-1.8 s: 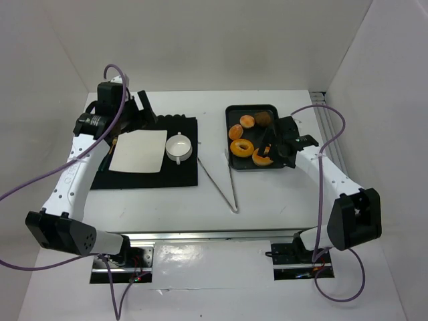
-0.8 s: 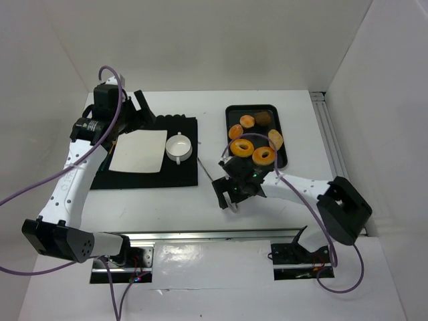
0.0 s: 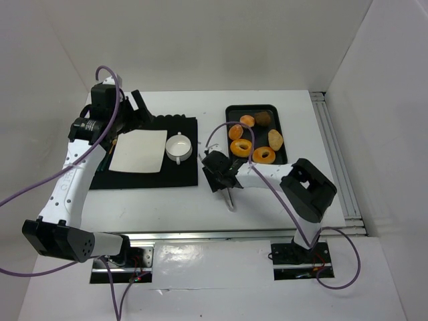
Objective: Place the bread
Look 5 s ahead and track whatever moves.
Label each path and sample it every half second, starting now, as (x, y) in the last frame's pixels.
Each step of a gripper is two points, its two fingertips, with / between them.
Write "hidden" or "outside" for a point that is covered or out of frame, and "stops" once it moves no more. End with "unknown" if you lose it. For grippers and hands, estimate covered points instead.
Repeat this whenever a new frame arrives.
metal tongs: (222, 181) (227, 154) (260, 139) (272, 130) (268, 126) (267, 124) (248, 124) (184, 136) (156, 147) (173, 128) (206, 122)
dark brown pastry: (263, 119) (263, 119) (263, 119) (263, 119) (264, 118) (263, 115) (239, 114) (163, 126) (134, 142) stops
robot's left gripper: (129, 125)/(151, 116) (129, 125)/(152, 116) (127, 125)/(149, 115) (125, 125)/(147, 116) (122, 126)/(144, 117) (120, 128)/(142, 118) (110, 128)/(132, 117) (97, 128)/(119, 114) (95, 130)/(117, 117) stops
robot's right gripper: (215, 185)/(227, 180) (222, 156)/(229, 154) (268, 134)/(277, 137) (269, 127)/(280, 133) (264, 127)/(276, 134) (264, 125)/(272, 130) (258, 118)/(266, 122) (174, 138)/(182, 136) (150, 155)/(160, 151) (160, 126)/(172, 123) (210, 121)/(222, 121)

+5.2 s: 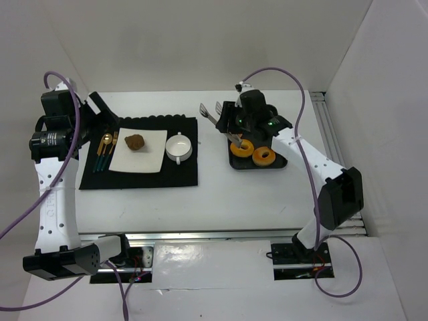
metal tongs: (222, 125) (226, 161) (225, 186) (224, 184) (223, 175) (265, 135) (279, 143) (280, 149) (284, 149) (271, 134) (192, 138)
oblong golden bread roll: hidden (276, 140) (276, 140) (276, 140) (276, 140) hidden (275, 140) (275, 139) (273, 138) (253, 121) (160, 129)
robot's right gripper: (217, 125)/(230, 125) (217, 169)/(230, 166) (221, 190)/(234, 186) (218, 192)/(235, 186) (221, 179)/(227, 177) (274, 137)/(283, 140) (281, 144)/(291, 150) (276, 149)/(287, 155) (281, 149)/(286, 152) (274, 131)/(278, 133) (183, 142)/(187, 141)

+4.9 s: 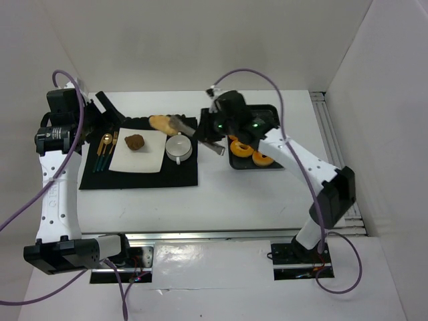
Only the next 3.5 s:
metal tongs: (196, 135) (165, 161) (166, 163) (168, 161) (170, 157) (184, 151) (220, 160) (221, 171)
oblong golden bread roll: (164, 124) (132, 163) (134, 163) (137, 161) (142, 157) stops
robot's right gripper: (193, 137)/(197, 136) (162, 164)/(165, 163) (164, 166)/(168, 164) (169, 161)/(172, 160) (170, 159)/(174, 157) (181, 154)/(189, 151) (218, 164)/(228, 163) (216, 152)/(239, 150)

